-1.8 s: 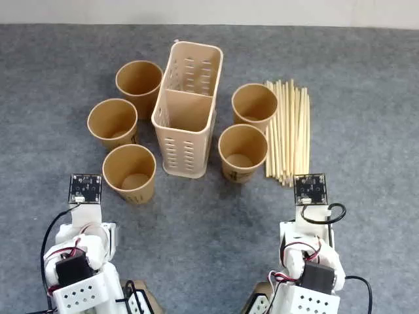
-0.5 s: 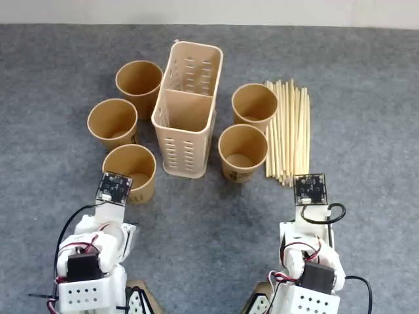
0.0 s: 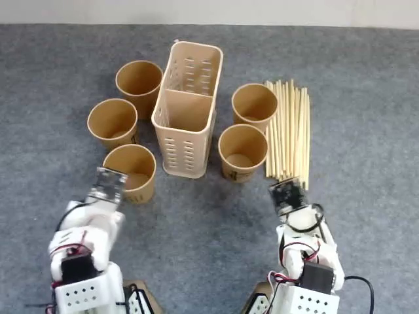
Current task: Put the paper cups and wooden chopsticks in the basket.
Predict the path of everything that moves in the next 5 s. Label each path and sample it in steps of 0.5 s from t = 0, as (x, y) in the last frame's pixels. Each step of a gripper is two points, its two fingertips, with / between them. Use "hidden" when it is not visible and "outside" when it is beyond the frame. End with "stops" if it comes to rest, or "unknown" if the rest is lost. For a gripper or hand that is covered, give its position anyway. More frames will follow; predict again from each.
brown paper cup: (130, 174) (130, 174) (130, 174) (130, 174) (130, 174) (121, 174) (123, 151) (155, 93) (190, 58) (191, 71) (192, 73)
left gripper: (105, 206)/(111, 208) (39, 221)/(65, 216) (60, 205)/(87, 202) (80, 190)/(108, 188) (100, 174)/(129, 175) (99, 167)/(107, 168) (94, 146)/(100, 147) (122, 92)/(129, 94) (159, 56)/(166, 57) (160, 65)/(171, 67) (152, 57)/(173, 58)
right gripper: (296, 218)/(302, 217) (299, 208)/(304, 207) (289, 198)/(301, 197) (279, 188)/(297, 188) (270, 178)/(293, 178) (270, 181)/(294, 179) (270, 186)/(294, 182) stops

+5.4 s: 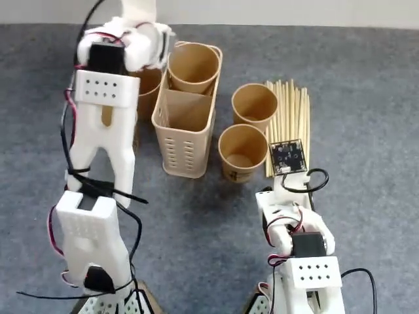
brown paper cup: (242, 153) (242, 153) (242, 153) (237, 127) (229, 84) (221, 41) (203, 57) (190, 68) (192, 66) (192, 71) (192, 71)
left gripper: (145, 50)/(175, 51) (115, 81)/(144, 80) (85, 112)/(112, 108) (74, 124)/(99, 120) (75, 123)/(99, 119) (75, 122)/(99, 119) (72, 121)/(92, 117) (67, 116)/(84, 112) (54, 99)/(77, 94) (58, 102)/(84, 98) (79, 126)/(103, 124)
right gripper: (268, 187)/(293, 184) (264, 171)/(285, 168) (259, 154)/(277, 152) (255, 124)/(270, 121) (252, 83)/(263, 81) (249, 43)/(256, 41) (226, 57)/(238, 53) (210, 55)/(235, 50) (235, 46)/(282, 41) (265, 96)/(301, 91) (264, 109)/(293, 107)

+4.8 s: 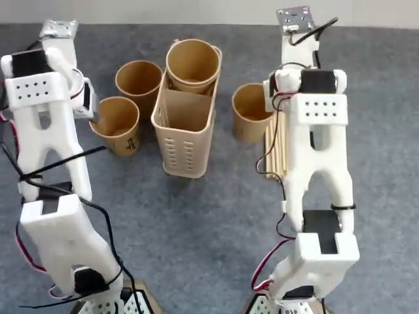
brown paper cup: (116, 126) (112, 128) (85, 110) (87, 71) (174, 52) (196, 59) (192, 67) stops
brown paper cup: (253, 113) (253, 113) (256, 105) (262, 87) (260, 80) (260, 80) (236, 55) (203, 65) (195, 64) stops
left gripper: (75, 122)/(100, 118) (84, 128)/(100, 127) (63, 109)/(70, 108) (59, 73)/(66, 72) (141, 54)/(148, 55) (164, 62)/(200, 64) (88, 23)/(124, 18) (20, 52)/(54, 44) (22, 63)/(55, 55) (67, 70)/(97, 64) (97, 81)/(123, 76)
right gripper: (267, 107)/(298, 105) (262, 113)/(282, 111) (271, 105)/(279, 105) (285, 85)/(293, 84) (288, 75)/(296, 73) (288, 75)/(296, 73) (264, 50)/(272, 47) (226, 59)/(234, 56) (218, 48)/(265, 29) (277, 84)/(324, 80) (297, 112)/(328, 114)

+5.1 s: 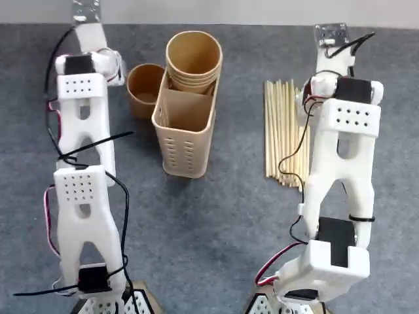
brown paper cup: (147, 91) (144, 92) (135, 92) (134, 67) (156, 22) (195, 29) (198, 50) (195, 60) stops
left gripper: (102, 83)/(127, 79) (96, 78)/(122, 74) (100, 77)/(126, 73) (109, 68)/(117, 68) (124, 26)/(132, 26) (164, 33)/(171, 33) (170, 53)/(182, 54) (167, 62)/(192, 64) (161, 44)/(192, 44) (101, 44)/(141, 41) (97, 124)/(128, 126)
right gripper: (298, 116)/(325, 119) (297, 119)/(323, 122) (295, 123)/(322, 125) (293, 130)/(320, 132) (294, 138)/(321, 140) (293, 161)/(322, 163) (284, 181)/(312, 181) (283, 181)/(311, 181) (278, 183)/(305, 181) stops

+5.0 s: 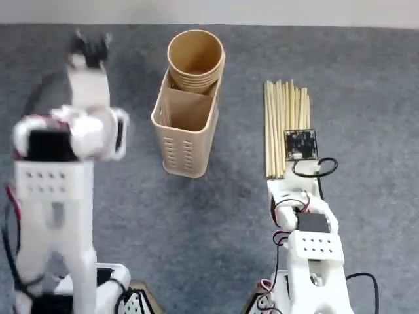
wooden chopstick: (308, 142) (308, 142) (307, 142) (305, 141) (293, 94) (277, 60) (240, 80) (202, 100) (170, 126) stops
wooden chopstick: (304, 139) (304, 139) (303, 139) (302, 139) (290, 92) (276, 58) (249, 77) (223, 96) (208, 108) stops
left gripper: (97, 124)/(128, 126) (103, 158)/(127, 160) (106, 178)/(126, 181) (106, 178)/(126, 181) (106, 178)/(126, 181) (105, 178)/(126, 181) (105, 178)/(127, 181) stops
right gripper: (276, 185)/(303, 184) (288, 160)/(313, 161) (296, 146)/(315, 148) (299, 149)/(306, 150) (288, 99)/(295, 100) (272, 60)/(282, 59) (240, 68)/(259, 61) (207, 75)/(236, 62) (234, 80)/(265, 66) (282, 143)/(307, 143) (290, 153)/(306, 155)

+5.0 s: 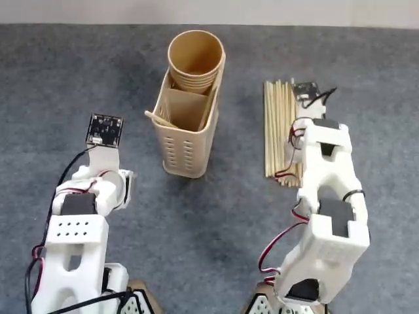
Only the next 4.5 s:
wooden chopstick: (302, 137) (304, 136) (305, 135) (310, 131) (328, 134) (340, 140) (340, 140) (340, 140) (338, 137) (342, 124)
right gripper: (290, 153)/(306, 155) (294, 151)/(310, 154) (299, 150)/(311, 153) (308, 135)/(316, 137) (291, 85)/(308, 85) (287, 105)/(311, 106) (302, 142)/(326, 145) (303, 148)/(325, 152) (307, 145)/(328, 150) (321, 131)/(341, 136)

